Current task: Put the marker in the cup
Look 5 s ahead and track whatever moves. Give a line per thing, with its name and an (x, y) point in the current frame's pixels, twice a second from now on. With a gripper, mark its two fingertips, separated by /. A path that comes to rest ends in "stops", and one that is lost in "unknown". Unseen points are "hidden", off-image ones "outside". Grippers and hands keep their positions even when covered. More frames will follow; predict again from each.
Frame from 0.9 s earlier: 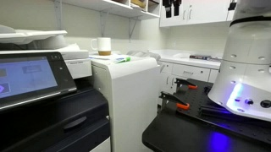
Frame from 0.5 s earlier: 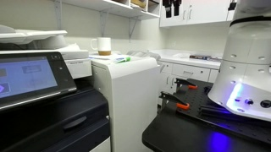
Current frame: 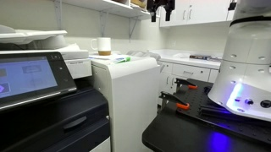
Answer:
green marker: (121, 61) (121, 61) (121, 61) (121, 61) (120, 61) (120, 61) (117, 55) (123, 38) (122, 30) (113, 28) (108, 37)
gripper: (167, 21)/(155, 22) (150, 37)/(133, 37) (143, 50)/(126, 48) (137, 54)/(122, 52) (133, 61)/(120, 59) (128, 60)/(123, 60) (124, 53)/(121, 52) (127, 33)/(125, 32) (127, 24)/(124, 23) (116, 20)/(114, 20) (110, 23)/(107, 22)

